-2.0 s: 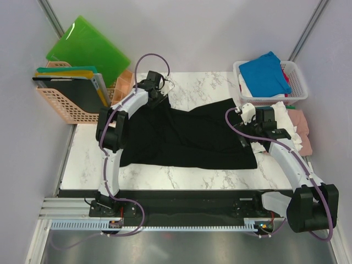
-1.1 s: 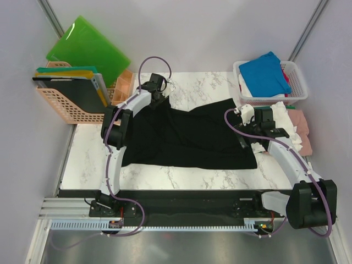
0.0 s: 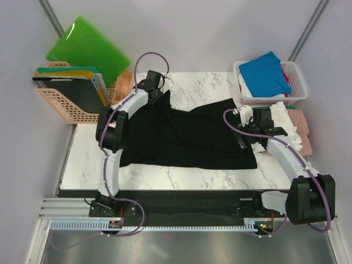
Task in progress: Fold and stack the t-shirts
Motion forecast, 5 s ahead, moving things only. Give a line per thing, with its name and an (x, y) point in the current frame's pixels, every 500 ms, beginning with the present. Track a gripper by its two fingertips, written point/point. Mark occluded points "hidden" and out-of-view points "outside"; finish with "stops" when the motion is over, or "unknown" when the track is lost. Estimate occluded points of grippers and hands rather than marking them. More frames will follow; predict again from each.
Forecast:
robot's left gripper: (150, 99)/(150, 99) (147, 113)/(147, 113) (134, 120)/(134, 120) (139, 115)/(146, 122) (148, 113)/(155, 120) (149, 112)/(149, 112) (145, 103)/(145, 103) (137, 128)/(137, 128) (132, 120)/(132, 120) (127, 104)/(127, 104) (130, 115)/(130, 115)

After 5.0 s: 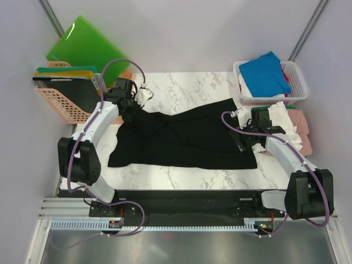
robot's left gripper: (131, 117)/(131, 117) (137, 110)/(137, 110) (142, 96)/(142, 96) (135, 96)/(142, 102) (142, 112)/(148, 119) (144, 108)/(149, 116) (145, 110)/(148, 118) (145, 109)/(145, 109) (143, 88)/(143, 88) (140, 80)/(146, 90) (150, 88)/(155, 99)
robot's right gripper: (237, 146)/(252, 136) (237, 147)/(252, 137) (237, 147)/(251, 137) (236, 149)/(250, 139) (235, 150)/(249, 139) (235, 151)/(249, 140) (235, 151)/(249, 141) (234, 153)/(248, 142) (234, 154)/(247, 143) stops

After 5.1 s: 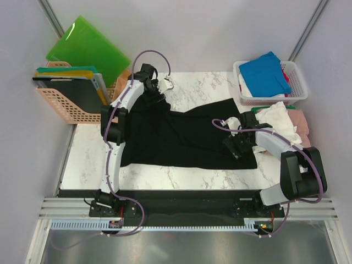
robot's left gripper: (150, 96)/(154, 106) (148, 94)/(154, 104) (145, 108)/(152, 118) (139, 115)/(147, 126) (141, 111)/(150, 121) (133, 101)/(144, 112) (108, 101)/(124, 111) (108, 105)/(124, 115) (110, 106)/(125, 117) (113, 108)/(127, 118) (115, 109)/(129, 120)
robot's right gripper: (233, 156)/(247, 145) (233, 156)/(246, 146) (233, 156)/(246, 146) (233, 156)/(246, 145) (232, 152)/(246, 141) (224, 113)/(239, 104) (218, 103)/(232, 98) (215, 104)/(229, 99) (223, 101)/(225, 100) (224, 105)/(224, 105) (226, 106)/(226, 106)

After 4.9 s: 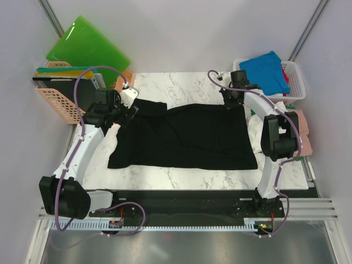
robot's left gripper: (114, 109)/(129, 119) (115, 110)/(129, 120) (116, 111)/(130, 121) (116, 112)/(130, 122) (117, 112)/(130, 122) (117, 113)/(130, 122) (117, 113)/(131, 123) (117, 113)/(131, 123) (119, 113)/(132, 123) (135, 98)/(147, 109) (145, 106)/(155, 115)
robot's right gripper: (226, 106)/(226, 106) (229, 121)/(229, 121) (227, 129)/(240, 121) (223, 126)/(228, 124) (221, 123)/(226, 121) (222, 124)/(227, 122) (224, 128)/(225, 127) (227, 127)/(227, 127) (226, 132)/(236, 127) (227, 141)/(241, 134) (229, 144)/(242, 136)

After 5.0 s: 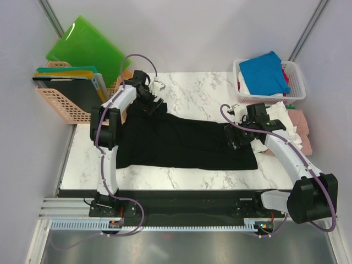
robot's left gripper: (145, 106)/(155, 116) (145, 97)/(157, 105) (149, 99)/(156, 103) (153, 100)/(153, 100) (148, 110)/(148, 110) (144, 119)/(144, 119) (140, 130)/(140, 130) (138, 138)/(138, 138) (129, 135)/(142, 143) (140, 129)/(145, 132) (141, 124)/(147, 128)

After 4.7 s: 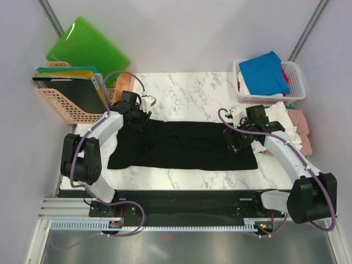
robot's left gripper: (142, 126)/(146, 129) (138, 125)/(145, 129) (132, 130)/(139, 135) (132, 133)/(139, 138) (136, 126)/(143, 130) (139, 129)/(140, 130) (136, 131)/(136, 131) (132, 138)/(135, 139) (131, 135)/(139, 141) (135, 138)/(142, 144) (136, 138)/(142, 144)
robot's right gripper: (228, 148)/(241, 139) (228, 148)/(241, 139) (228, 148)/(240, 140) (227, 148)/(239, 140) (227, 148)/(239, 140) (228, 148)/(240, 140) (228, 148)/(240, 140) (226, 150)/(238, 141) (227, 143)/(239, 135) (222, 128)/(230, 124) (220, 126)/(227, 123)

